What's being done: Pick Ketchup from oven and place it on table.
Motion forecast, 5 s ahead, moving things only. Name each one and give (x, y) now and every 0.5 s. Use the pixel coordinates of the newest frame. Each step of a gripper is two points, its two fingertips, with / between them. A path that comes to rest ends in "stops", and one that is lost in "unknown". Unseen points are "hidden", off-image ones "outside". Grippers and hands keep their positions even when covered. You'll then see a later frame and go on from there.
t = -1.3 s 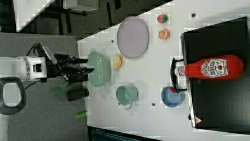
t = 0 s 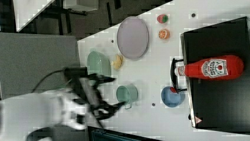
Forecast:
red ketchup bottle: (212, 68) (212, 68) (212, 68) (214, 69) (216, 70) (217, 71) (191, 68) (146, 65) (102, 62) (111, 66) (132, 72)
black two-finger gripper: (116, 79)/(126, 102) (156, 72)/(165, 98) (191, 63)/(197, 92) (205, 59)/(208, 88) (207, 60)/(209, 86) (209, 61)/(211, 84) (185, 58)/(187, 78) (143, 58)/(148, 73) (102, 57)/(110, 68) (111, 62)/(120, 72) (131, 68)/(139, 78)

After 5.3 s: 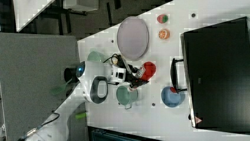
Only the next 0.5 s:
red ketchup bottle: (143, 75) (152, 80)

